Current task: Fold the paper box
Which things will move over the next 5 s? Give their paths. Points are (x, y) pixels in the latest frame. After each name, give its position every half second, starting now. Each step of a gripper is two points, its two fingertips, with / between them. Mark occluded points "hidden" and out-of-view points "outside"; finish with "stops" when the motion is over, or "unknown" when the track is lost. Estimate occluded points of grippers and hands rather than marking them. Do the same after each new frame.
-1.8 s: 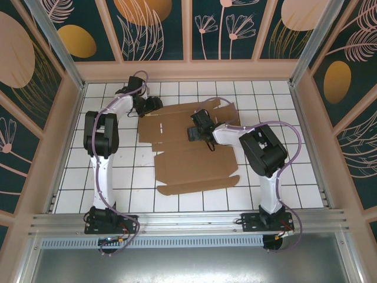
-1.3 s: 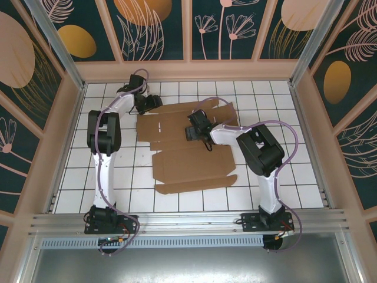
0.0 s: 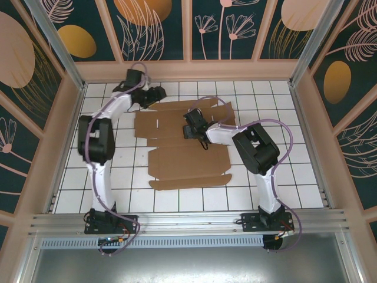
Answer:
robot's left gripper: (154, 102)/(164, 96) (133, 131)/(143, 122) (136, 130)/(144, 123) (146, 122)/(147, 120) (159, 120)/(167, 117) (164, 121)/(174, 118) (145, 118)/(157, 115) (146, 115)/(155, 111) (144, 118)/(144, 118) (150, 118)/(156, 118) (139, 135)/(152, 129)

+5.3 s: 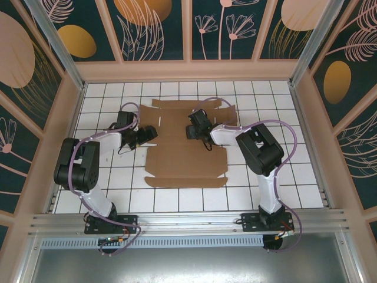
brown cardboard box blank: (187, 143) (187, 143) (188, 144) (188, 144) (188, 145) (188, 145) (188, 145) (189, 145) (189, 146) (188, 150) (188, 155)
robot's left gripper: (142, 142)/(155, 135) (144, 141)/(155, 134) (151, 137)/(160, 131) (164, 137)/(173, 132) (183, 138)/(191, 134) (153, 130)/(165, 125) (145, 157)/(157, 151) (158, 162)/(167, 157) (169, 160)/(177, 156) (167, 119)/(174, 118) (179, 147)/(179, 147)
robot's right gripper: (191, 132)/(203, 131) (191, 132)/(203, 131) (191, 132)/(203, 131) (191, 132)/(203, 131) (191, 132)/(203, 131) (191, 132)/(203, 131) (190, 133)/(202, 131) (190, 133)/(202, 131) (189, 131)/(201, 130) (189, 134)/(200, 134) (201, 148)/(217, 148)

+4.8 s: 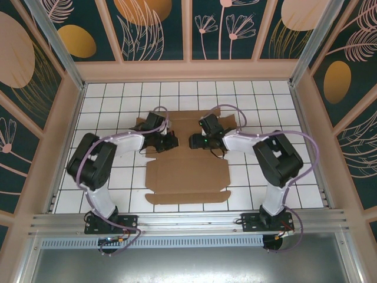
brown cardboard box blank: (187, 156) (190, 152) (192, 149) stops
robot's left gripper: (178, 144)/(178, 144) (183, 141)/(183, 141) (184, 141)/(184, 141) (184, 140)/(184, 140) (184, 140)/(184, 140) (184, 139)/(184, 139) (184, 139)/(184, 139) (184, 140)/(184, 140) (182, 138)/(182, 138) (181, 138)/(181, 138) (179, 141)/(179, 141)
robot's right gripper: (193, 143)/(205, 142) (214, 154)/(231, 156) (219, 156)/(236, 159) (221, 165)/(230, 168) (217, 161)/(221, 161) (210, 146)/(222, 147) (223, 162)/(237, 167) (224, 167)/(232, 171) (222, 167)/(228, 168) (215, 132)/(229, 134) (203, 126)/(203, 126)

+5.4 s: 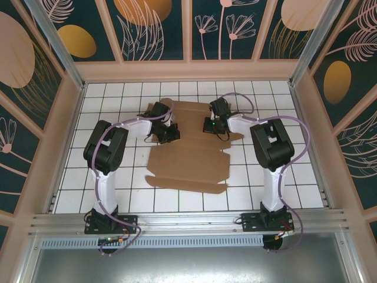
brown cardboard box blank: (190, 146) (192, 145) (192, 145) (190, 143) (186, 142) (185, 142) (185, 141) (183, 136) stops
robot's left gripper: (178, 138)/(179, 138) (178, 129)/(178, 129) (176, 135)/(176, 135) (175, 136)/(175, 136) (171, 134)/(172, 134) (171, 134)/(171, 134) (171, 134)/(171, 134) (177, 114)/(181, 111) (190, 98)/(197, 91) (194, 93)/(196, 91) (188, 100)/(188, 99)
robot's right gripper: (207, 129)/(207, 129) (212, 146)/(216, 147) (222, 109)/(240, 113) (224, 123)/(235, 125) (223, 125)/(227, 126) (221, 126)/(227, 128) (223, 124)/(223, 124) (214, 111)/(214, 110) (211, 106)/(211, 105) (207, 105)/(208, 105) (191, 113)/(201, 103)

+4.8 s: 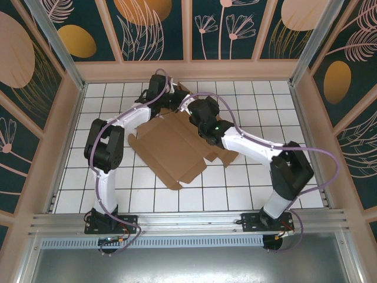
brown cardboard box blank: (182, 137) (180, 129) (178, 131) (177, 131) (174, 134) stops
robot's left gripper: (193, 98)/(193, 98) (180, 93)/(180, 93) (172, 99)/(172, 99) (163, 103)/(163, 103) (162, 105)/(162, 105) stops
robot's right gripper: (199, 111)/(208, 100) (179, 141)/(180, 140) (186, 162)/(186, 162) (201, 154)/(201, 154) (196, 118)/(209, 118) (202, 110)/(213, 116) (201, 106)/(205, 111) (213, 130)/(219, 132) (208, 128)/(215, 131) (203, 125)/(208, 126) (212, 125)/(220, 127)

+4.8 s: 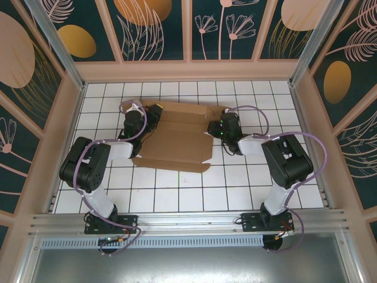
robot's left gripper: (162, 107)/(162, 107) (162, 107)/(162, 106) (161, 106)/(161, 106) (162, 106)/(162, 105) (165, 105)/(165, 105) (164, 105)/(165, 105) (162, 102)/(162, 102) (163, 101)/(163, 101) (166, 96)/(166, 96) (169, 99)/(169, 99) (168, 105)/(168, 105)
robot's right gripper: (211, 125)/(219, 127) (205, 126)/(212, 128) (196, 125)/(201, 126) (226, 101)/(231, 102) (233, 115)/(238, 114) (211, 126)/(217, 122) (207, 121)/(213, 117) (209, 120)/(215, 115) (214, 112)/(221, 108) (213, 124)/(221, 121) (213, 128)/(223, 124)

